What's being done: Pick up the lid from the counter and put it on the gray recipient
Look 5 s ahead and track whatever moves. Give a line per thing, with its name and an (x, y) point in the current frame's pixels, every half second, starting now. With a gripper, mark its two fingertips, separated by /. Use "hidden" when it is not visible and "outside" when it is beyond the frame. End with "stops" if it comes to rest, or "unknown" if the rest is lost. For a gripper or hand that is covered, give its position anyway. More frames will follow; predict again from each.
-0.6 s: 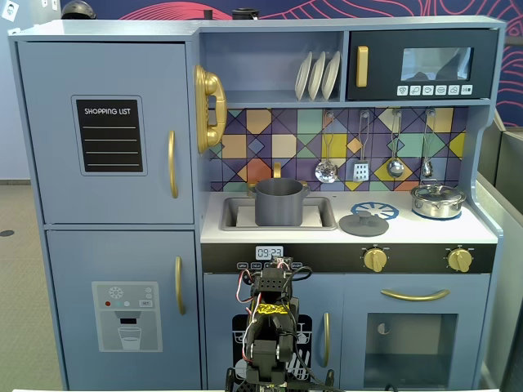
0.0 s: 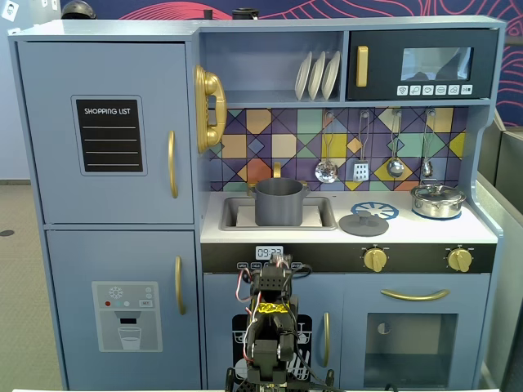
gray pot lid: (364, 224) (364, 224) (364, 224) (364, 224) (364, 224) (367, 224) (373, 224) (367, 207) (343, 198) (316, 192) (288, 185)
black robot gripper: (277, 282)/(282, 282) (303, 258)/(313, 256) (329, 234)/(343, 230) (345, 224)/(363, 220) (357, 223)/(373, 221) (363, 221)/(377, 220) (368, 218)/(377, 218) (362, 202)/(370, 202) (338, 193)/(347, 193) (311, 187)/(320, 187) (283, 180)/(292, 180)

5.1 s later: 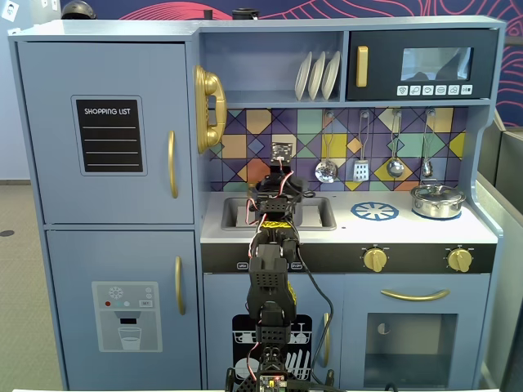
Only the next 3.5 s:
black robot gripper: (278, 179)/(287, 179) (275, 179)/(289, 179) (273, 179)/(290, 179) (271, 187)/(289, 187) (272, 228)/(284, 228) (274, 277)/(280, 277) (274, 284)/(279, 284) (274, 284)/(279, 284)

